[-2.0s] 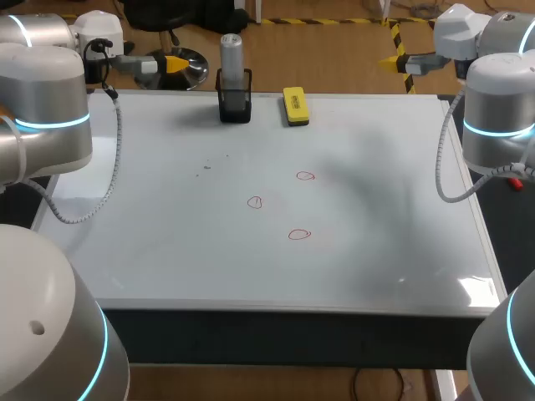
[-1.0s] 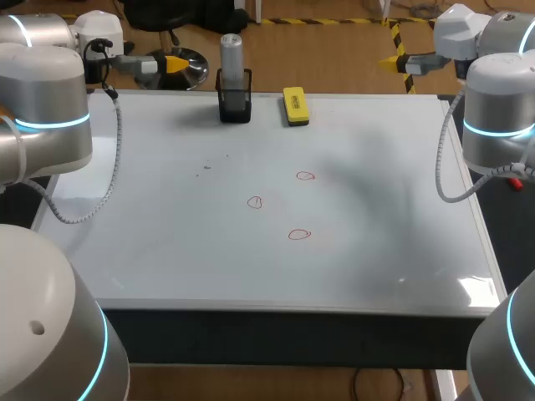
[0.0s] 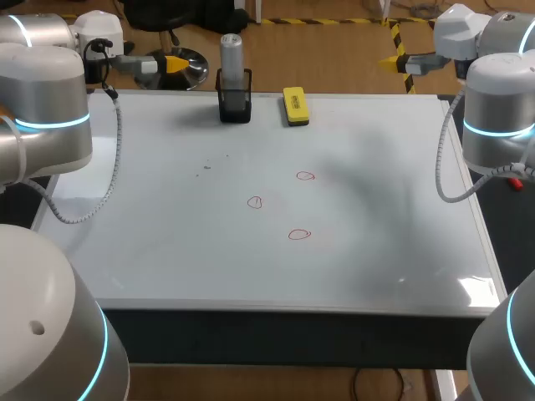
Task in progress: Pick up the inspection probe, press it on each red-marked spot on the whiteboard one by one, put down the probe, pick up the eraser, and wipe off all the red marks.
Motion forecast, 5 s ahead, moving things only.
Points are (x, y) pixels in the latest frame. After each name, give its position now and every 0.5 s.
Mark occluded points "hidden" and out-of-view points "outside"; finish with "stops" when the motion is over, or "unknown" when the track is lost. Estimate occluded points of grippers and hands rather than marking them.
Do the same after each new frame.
robot's left gripper: (157, 53) (161, 49) (166, 37) (182, 26) (201, 25) (199, 32) (210, 38) (215, 49) (227, 55) (235, 55) (241, 56)

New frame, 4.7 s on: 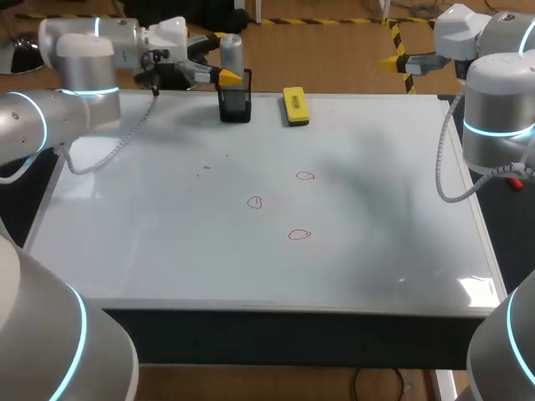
silver cylindrical inspection probe: (233, 74) (233, 74) (233, 74) (233, 72) (233, 65) (232, 57) (232, 49) (227, 34) (217, 25) (208, 17) (190, 32)
robot's left gripper: (238, 56) (242, 57) (241, 58) (238, 59) (236, 60) (237, 52) (237, 35) (232, 22) (229, 11) (213, 2) (193, 16)

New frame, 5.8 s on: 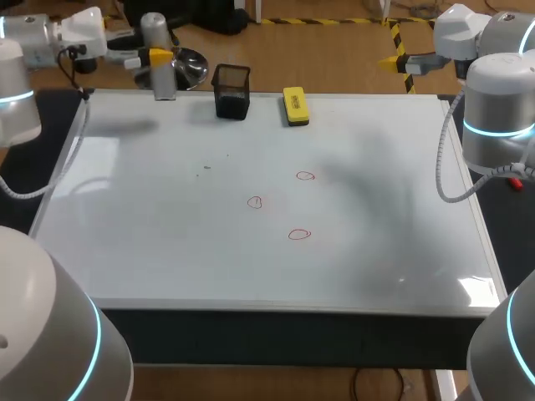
silver cylindrical inspection probe: (160, 57) (156, 72) stops
robot's left gripper: (163, 43) (160, 59) stops
robot's right gripper: (405, 45) (405, 45) (405, 45) (405, 45) (398, 40) (379, 22) (350, 14) (336, 21) (326, 35) (317, 46) (311, 60)

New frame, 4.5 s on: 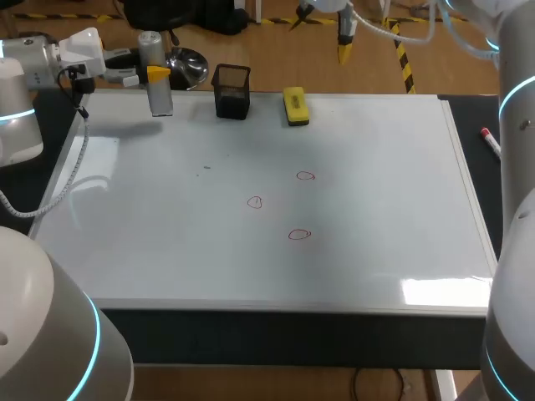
robot's right gripper: (317, 46) (311, 60) (308, 64) (305, 71) (294, 89) (293, 107) (293, 104) (294, 109) (295, 111) (296, 112) (293, 106)

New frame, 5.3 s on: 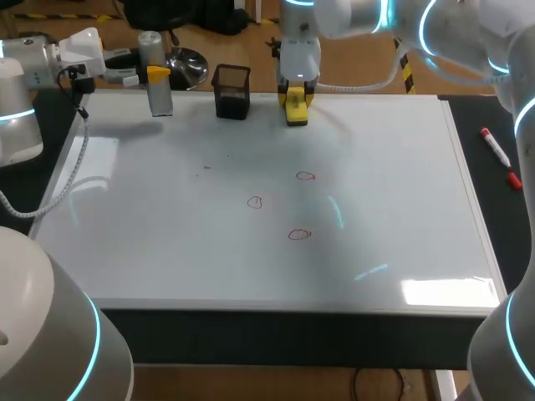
yellow whiteboard eraser: (296, 106) (300, 105) (312, 103) (331, 108) (345, 127) (363, 136) (382, 136) (390, 135) (390, 131) stops
robot's right gripper: (296, 102) (298, 102) (313, 99) (334, 105) (351, 126) (367, 136) (386, 133) (396, 133) (395, 125) stops

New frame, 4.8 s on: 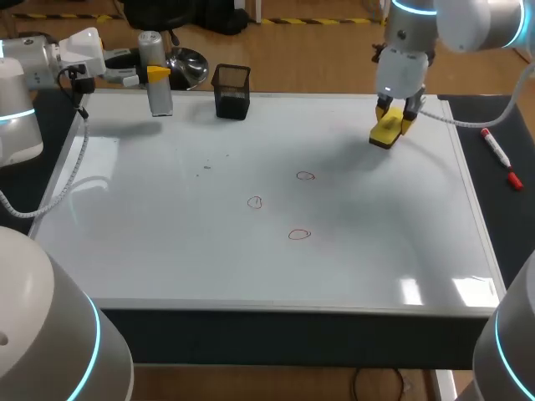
silver cylindrical inspection probe: (156, 74) (165, 80) (173, 86) (198, 103) (220, 120) (232, 137) (244, 155) (250, 162) (251, 166) (238, 148) (220, 126)
robot's left gripper: (160, 60) (160, 60) (177, 73) (202, 81) (226, 105) (243, 130) (253, 144) (257, 151) (259, 154) (259, 155) (241, 125)

